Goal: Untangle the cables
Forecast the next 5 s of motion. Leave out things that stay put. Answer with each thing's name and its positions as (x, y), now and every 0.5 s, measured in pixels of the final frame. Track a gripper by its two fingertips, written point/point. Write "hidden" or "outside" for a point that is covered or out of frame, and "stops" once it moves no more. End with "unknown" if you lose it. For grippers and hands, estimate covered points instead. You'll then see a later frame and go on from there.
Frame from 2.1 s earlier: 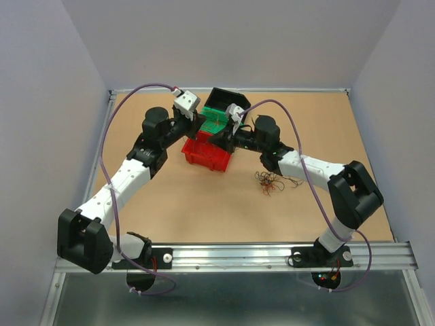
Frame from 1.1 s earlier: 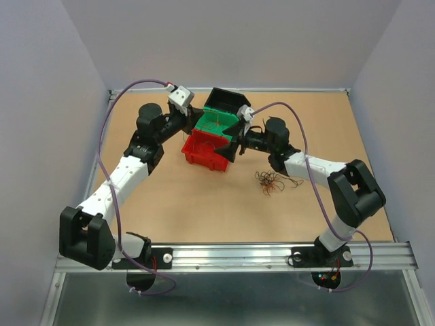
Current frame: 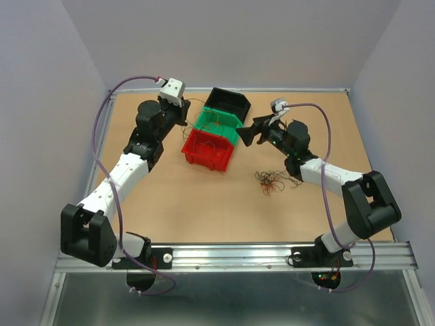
thin black cable: (193, 120) (210, 130) (209, 132) (208, 132) (207, 128) (213, 126) (222, 126) (231, 113) (234, 99) (235, 98) (235, 106)
robot's left gripper: (190, 102)/(190, 102) (211, 114)/(211, 114) (213, 114)/(213, 114) (211, 113)/(211, 113) (206, 111)/(206, 111) (202, 109)/(202, 109) (207, 110)/(207, 110) (204, 103)/(208, 105) (181, 100)/(198, 106) stops
robot's right gripper: (236, 129)/(252, 119) (226, 136)/(235, 119) (203, 143)/(212, 124) (198, 139)/(211, 128) (209, 127)/(209, 127) (210, 132)/(210, 132) (218, 127)/(218, 127) (230, 99)/(230, 99) (231, 77)/(231, 77) (227, 86)/(227, 86) (223, 100)/(223, 100)

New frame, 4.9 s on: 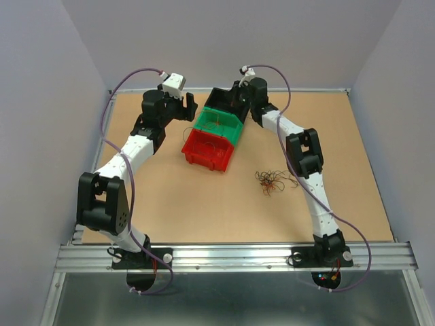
thin black cable: (235, 105) (235, 110) (236, 112) (228, 105) (222, 99) (233, 101) (233, 107) (231, 110) stops
robot's left gripper: (180, 99)/(197, 105) (182, 102)/(199, 108) (183, 104)/(199, 110) (183, 104)/(199, 111) (183, 104)/(199, 111) (183, 105)/(199, 111) (184, 105)/(200, 111) (184, 106)/(200, 112) (185, 105)/(201, 112) (186, 105)/(202, 112) (197, 109)/(212, 118)
robot's right gripper: (223, 96)/(223, 96) (227, 110)/(227, 110) (228, 109)/(228, 109) (220, 94)/(220, 94) (216, 92)/(216, 92) (232, 92)/(232, 92) (231, 105)/(231, 105) (224, 110)/(224, 110) (226, 112)/(228, 112) (224, 102)/(235, 100) (230, 110)/(242, 108)

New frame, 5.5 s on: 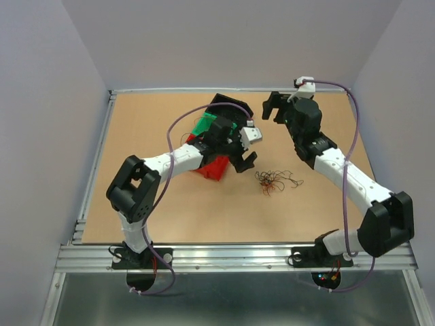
thin black cable: (274, 180) (274, 180) (266, 172) (258, 165) (248, 152) (230, 126) (222, 120) (173, 125) (186, 132) (201, 150) (214, 160)
thin orange cable: (270, 185) (270, 185) (264, 177) (258, 168) (249, 155) (248, 132) (277, 123) (339, 127) (284, 163) (268, 173) (268, 174)
thin dark brown cable: (278, 181) (278, 181) (270, 175) (261, 169) (250, 155) (240, 126) (252, 123) (181, 136) (194, 147) (204, 166) (216, 174)
robot's left gripper: (247, 148)/(255, 166) (262, 170)/(265, 182) (263, 170)/(263, 170) (258, 149)/(258, 149) (251, 140)/(251, 140) (212, 116)/(212, 116) (188, 109)/(188, 109) (155, 102)/(155, 102) (165, 106)/(165, 106) (194, 120)/(194, 120) (209, 131)/(209, 131)
robot's right gripper: (266, 101)/(288, 103) (289, 109)/(313, 115) (282, 121)/(303, 119) (257, 149)/(267, 136) (245, 160)/(249, 150) (259, 137)/(259, 137) (302, 123)/(302, 123) (353, 135)/(353, 135) (277, 137)/(299, 134) (250, 160)/(260, 136) (225, 168)/(230, 145)

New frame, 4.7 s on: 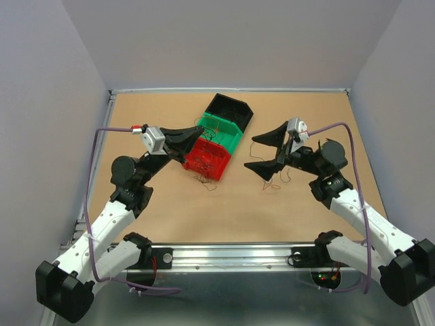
thin black cable: (205, 158) (219, 162) (209, 152) (200, 130) (199, 121) (181, 125) (152, 123) (157, 140) (170, 126) (180, 102) (196, 65)
thin dark brown cable: (205, 174) (222, 174) (215, 165) (235, 137) (275, 111) (299, 119) (321, 142) (289, 161) stops
robot's left gripper: (203, 126)/(203, 126) (209, 131)/(209, 131) (195, 121)/(195, 121) (168, 119)/(168, 119) (158, 114)/(158, 114) (136, 108)/(136, 108) (126, 106)/(126, 106) (129, 108)/(129, 108) (148, 110)/(148, 110) (158, 64)/(158, 64) (181, 17)/(181, 17)
robot's right gripper: (244, 162)/(251, 138) (209, 164)/(215, 141) (200, 152)/(203, 145) (232, 138)/(234, 136) (306, 119)/(306, 119) (335, 128)/(335, 128) (340, 130)/(341, 130) (300, 124)/(325, 127) (257, 141)/(271, 126) (250, 143)/(263, 130) (251, 138)/(264, 126)

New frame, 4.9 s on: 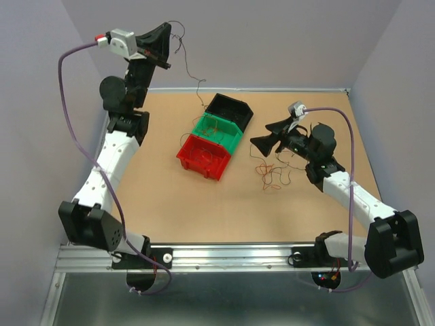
thin black cable: (190, 65) (215, 65) (215, 59) (218, 58) (209, 80) (203, 82) (202, 84) (203, 78) (219, 76) (232, 89) hidden
robot's left gripper: (169, 23)/(169, 23) (205, 23)/(205, 23) (206, 17)/(206, 17) (208, 14)/(208, 14) (202, 40)/(202, 40) (192, 43)/(192, 43) (191, 49)/(191, 49) (190, 48)/(190, 48) (203, 60)/(203, 60) (219, 81)/(219, 81) (226, 112)/(226, 112)
robot's right gripper: (250, 139)/(264, 126) (252, 134)/(267, 123) (252, 133)/(267, 123) (251, 133)/(267, 124) (238, 129)/(249, 121) (205, 125)/(213, 116) (203, 120)/(203, 120) (205, 109)/(205, 109) (228, 84)/(228, 84) (229, 100)/(229, 100) (226, 117)/(226, 117)

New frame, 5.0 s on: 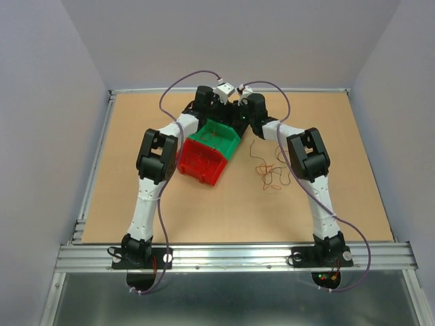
joined red, green and black bins: (213, 142) (212, 151) stops
thin orange-brown cable: (209, 134) (209, 143) stops
robot's left gripper: (226, 112)/(226, 112) (217, 123)/(217, 123) (216, 123)/(216, 123) (217, 124)/(218, 124) (208, 113)/(221, 121) (197, 96)/(215, 107) (186, 115)/(206, 128) (190, 119)/(209, 132) (199, 123)/(216, 138) stops
robot's right gripper: (226, 117)/(226, 117) (234, 127)/(234, 127) (234, 127)/(242, 125) (234, 121)/(247, 120) (237, 120)/(246, 119) (236, 120)/(240, 120) (231, 127)/(232, 127) (232, 116)/(241, 115) (262, 131)/(284, 133) (273, 149)/(294, 151) (277, 147)/(277, 147)

